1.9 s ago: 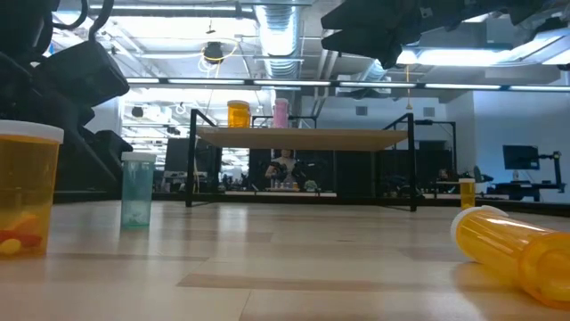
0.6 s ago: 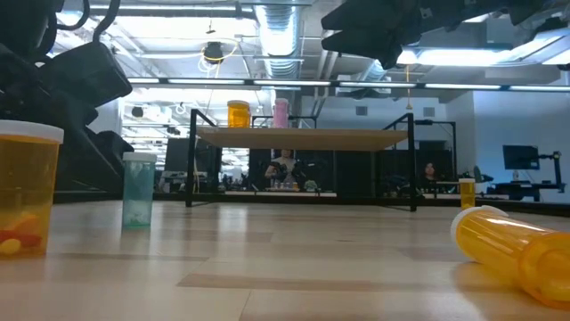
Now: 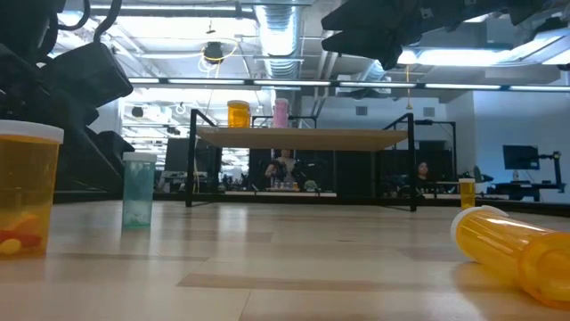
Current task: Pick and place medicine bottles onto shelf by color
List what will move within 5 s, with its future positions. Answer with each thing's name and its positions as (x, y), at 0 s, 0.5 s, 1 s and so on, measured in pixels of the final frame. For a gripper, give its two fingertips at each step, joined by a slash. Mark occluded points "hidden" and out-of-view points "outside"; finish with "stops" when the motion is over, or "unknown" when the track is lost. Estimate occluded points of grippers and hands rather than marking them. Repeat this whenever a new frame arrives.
robot's left gripper: (137, 195)/(117, 186) (132, 195)/(111, 185) (102, 210)/(74, 198) (130, 127)/(114, 108) (160, 71)/(157, 55) (165, 53)/(167, 38) (169, 55)/(171, 41) stops
robot's right gripper: (322, 26)/(324, 48) (322, 26)/(324, 48) (320, 21)/(322, 44) (255, 42)/(260, 62) (157, 73)/(170, 94) (129, 119)/(147, 134) (130, 116)/(149, 131) (132, 117)/(150, 132) (132, 118)/(150, 132) (132, 118)/(152, 133) (130, 103)/(154, 125)

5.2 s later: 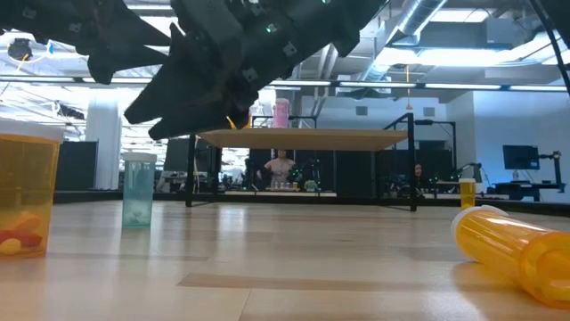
teal medicine bottle with white cap: (138, 190) (138, 190) (138, 190) (138, 190) (138, 190) (138, 190) (138, 190) (138, 190) (156, 161) (204, 92) (266, 60)
robot's left gripper: (169, 58)/(171, 43) (169, 58)/(171, 43) (169, 58)/(171, 43) (169, 59)/(171, 43) (169, 58)/(171, 43) (170, 63)/(172, 48) (173, 69)/(175, 56) stops
robot's right gripper: (137, 115)/(160, 134) (141, 124)/(164, 142) (142, 126)/(165, 143) (150, 138)/(172, 153) (134, 117)/(159, 136) (129, 156)/(156, 167) (129, 154)/(156, 166) (133, 155)/(150, 162) (137, 152)/(151, 159) (197, 71)/(205, 82) (266, 34)/(270, 44)

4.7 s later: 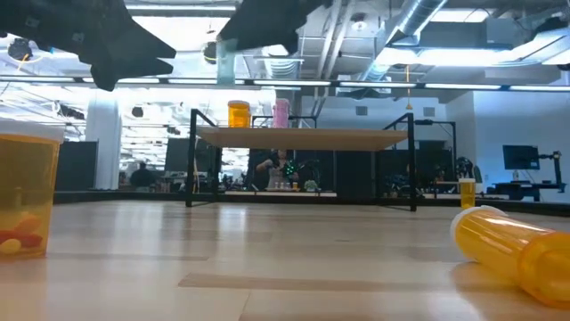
teal medicine bottle with white cap: (226, 62) (293, 59) (319, 99) (309, 120) (308, 125) stops
robot's right gripper: (224, 40)/(230, 51) (290, 38)/(294, 47) (313, 82)/(320, 86) (302, 112)/(310, 115) (300, 113)/(307, 116) (305, 118)/(313, 120) (305, 120)/(315, 123) (307, 113)/(320, 116) (327, 64)/(336, 71) (434, 25)/(431, 52) outside

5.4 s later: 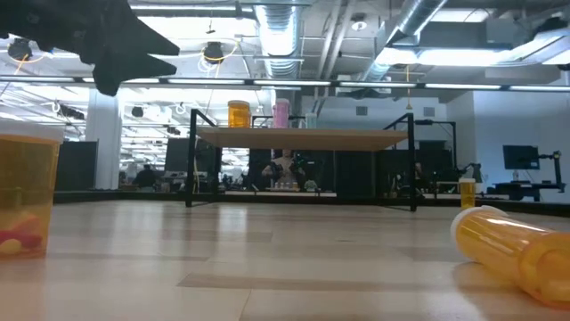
robot's left gripper: (177, 68)/(179, 52) (195, 64)/(196, 42) (206, 48)/(203, 19) (221, 25)/outside (221, 27)/outside (220, 28)/outside (219, 26)/outside (219, 30)/outside (219, 30)/outside (223, 16)/outside outside
robot's right gripper: outside outside outside outside outside outside outside outside outside (470, 4)/(471, 22) outside

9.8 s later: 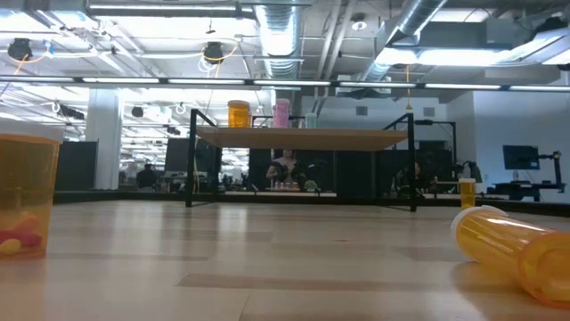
robot's left gripper: outside outside outside (223, 0)/outside outside outside outside outside outside outside outside

